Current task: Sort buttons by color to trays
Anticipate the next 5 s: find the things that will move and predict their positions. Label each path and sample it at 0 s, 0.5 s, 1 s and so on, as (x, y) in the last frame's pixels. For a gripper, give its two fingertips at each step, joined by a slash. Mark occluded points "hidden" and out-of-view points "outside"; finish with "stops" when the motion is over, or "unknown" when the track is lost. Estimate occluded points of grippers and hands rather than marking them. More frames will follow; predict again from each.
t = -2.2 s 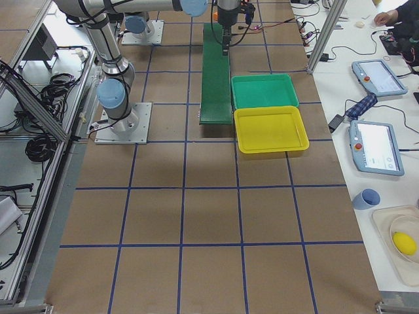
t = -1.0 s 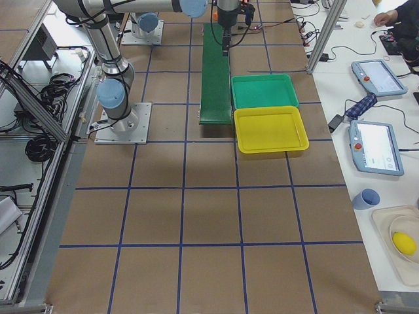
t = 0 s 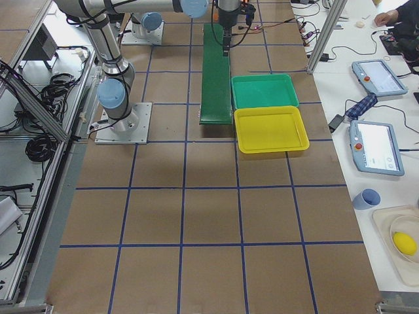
plain orange cylinder: (217, 16) (217, 16) (217, 18) (217, 22) (218, 27) (218, 30) (218, 33) (218, 35) (217, 37) (217, 39) (217, 40)

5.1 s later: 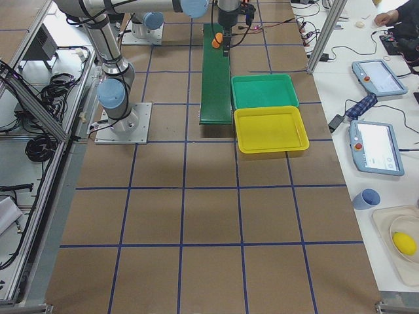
plain orange cylinder: (217, 41) (217, 42) (217, 44) (217, 46) (217, 48) (217, 50) (217, 52) (217, 54) (217, 56) (216, 57) (216, 59)
orange cylinder with white print: hidden hidden hidden hidden hidden hidden (217, 16) (216, 25) (215, 33) stops

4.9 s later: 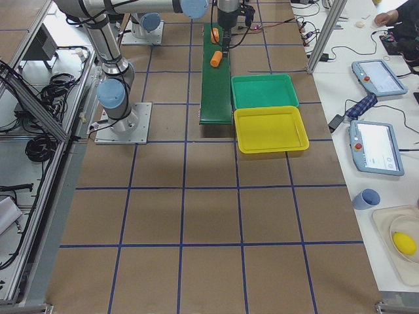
plain orange cylinder: (216, 59) (216, 61) (216, 62) (216, 64) (216, 67) (216, 69) (216, 71) (216, 73) (216, 76) (215, 78) (215, 80)
orange cylinder with white print: (215, 35) (215, 37) (215, 39) (215, 40) (216, 42) (216, 44) (216, 46) (216, 48) hidden hidden hidden
left gripper: (225, 57)/(225, 51) (225, 57)/(225, 51) (225, 57)/(225, 51) (225, 57)/(225, 51) (225, 57)/(225, 51) (225, 59)/(225, 53) (225, 66)/(223, 59) (225, 72)/(221, 65) (223, 83)/(219, 76) (224, 87)/(217, 80) (226, 90)/(215, 82)

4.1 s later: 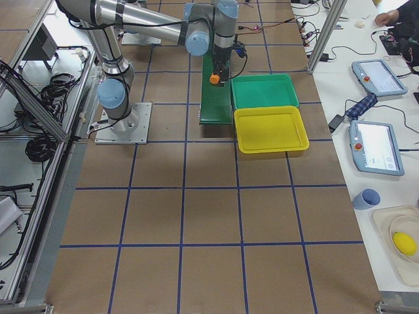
plain orange cylinder: (215, 77) (215, 78) (215, 80) (215, 82) (215, 84) (215, 86) (215, 88) (215, 90) (215, 92) (215, 95) (215, 97)
left gripper: (223, 86)/(218, 78) (225, 88)/(216, 80) (226, 90)/(215, 82) (227, 92)/(213, 84) (227, 91)/(211, 86) (227, 91)/(209, 88) stops
right gripper: outside outside outside (222, 15)/(235, 10) (224, 11)/(232, 7) (225, 7)/(230, 3) stops

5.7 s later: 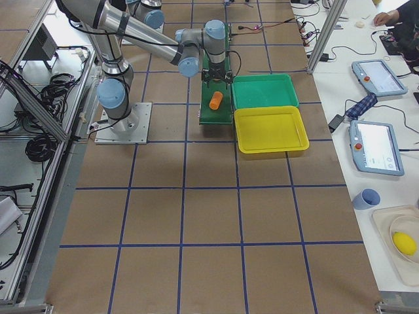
plain orange cylinder: (215, 101) (215, 103) (215, 106) (215, 108) (215, 110) (215, 113) (216, 115) (217, 124) (214, 133) (210, 142) (207, 148)
orange cylinder with white print: hidden hidden (217, 78) (217, 79) (216, 81) (216, 83) (216, 85) (216, 87) (216, 89) (216, 91) (216, 93)
right gripper: (226, 5)/(228, 2) (226, 6)/(229, 2) (225, 6)/(229, 2) (224, 6)/(230, 3) outside outside (219, 13)/(227, 12) (215, 21)/(224, 21) (215, 20)/(224, 19) (218, 12)/(226, 10) (220, 8)/(227, 5)

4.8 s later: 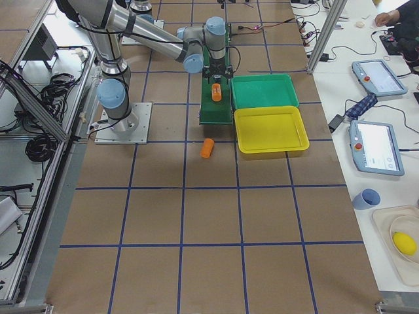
orange cylinder with white print: (216, 92) (216, 95) (216, 97) (217, 99) (217, 103) (217, 105) (217, 108) (217, 110) (217, 114) (217, 117) (221, 129)
black-bodied push button: (217, 77) (219, 78) (220, 79) (221, 80) (237, 86) (247, 91) (247, 93) stops
left gripper: (227, 84)/(209, 83) (227, 84)/(212, 83) (226, 83)/(215, 83) (225, 83)/(217, 83) (241, 87)/(233, 87) (249, 89)/(239, 90) (242, 87)/(228, 88) (235, 84)/(217, 87) (230, 85)/(211, 86) (224, 87)/(206, 86) (222, 88)/(203, 86)
right gripper: (220, 8)/(227, 5) outside outside outside outside outside outside outside outside outside (212, 23)/(225, 20)

